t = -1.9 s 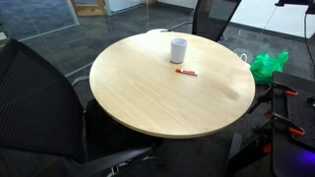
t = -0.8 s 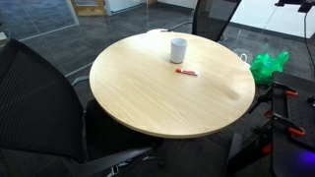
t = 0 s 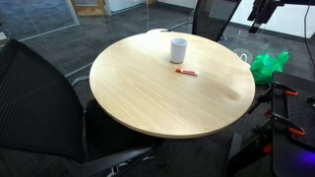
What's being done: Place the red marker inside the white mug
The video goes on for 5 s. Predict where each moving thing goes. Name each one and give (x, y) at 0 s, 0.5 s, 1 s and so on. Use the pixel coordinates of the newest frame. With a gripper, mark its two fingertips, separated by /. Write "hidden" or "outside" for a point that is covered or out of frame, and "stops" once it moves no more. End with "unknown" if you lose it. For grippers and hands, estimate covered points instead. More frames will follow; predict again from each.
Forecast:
red and white marker: (187, 72) (187, 72) (187, 72) (187, 72) (187, 72) (187, 72) (187, 72) (187, 72) (186, 73) (190, 72) (198, 65)
gripper: (249, 20)/(251, 32) (232, 37)/(235, 49) (232, 37)/(235, 49) (217, 49)/(218, 59) (204, 60)/(205, 71) (196, 64)/(196, 74) (191, 65)/(191, 75) (187, 68)/(185, 75) (184, 71)/(183, 73) (186, 73)/(186, 75) (195, 65)/(195, 67)

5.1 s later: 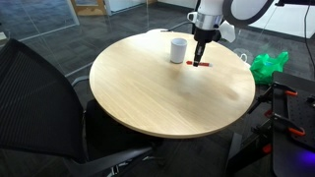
red and white marker: (199, 64) (201, 45) (201, 32) (198, 25) hidden hidden hidden hidden hidden hidden hidden
gripper: (196, 63)/(195, 66) (197, 43)/(196, 45) (198, 30)/(195, 32) (197, 22)/(194, 24) (191, 15)/(187, 16) (196, 18)/(192, 19) (210, 13)/(206, 12) (203, 20)/(199, 20) (195, 22)/(192, 22) (189, 26)/(186, 26) (186, 32)/(182, 31)

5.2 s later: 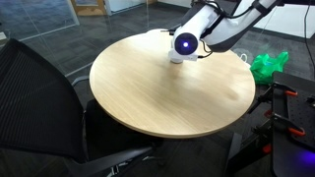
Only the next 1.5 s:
gripper: (187, 33)/(179, 32) (190, 30)/(174, 27) (193, 19)/(176, 14) (193, 17)/(176, 12)

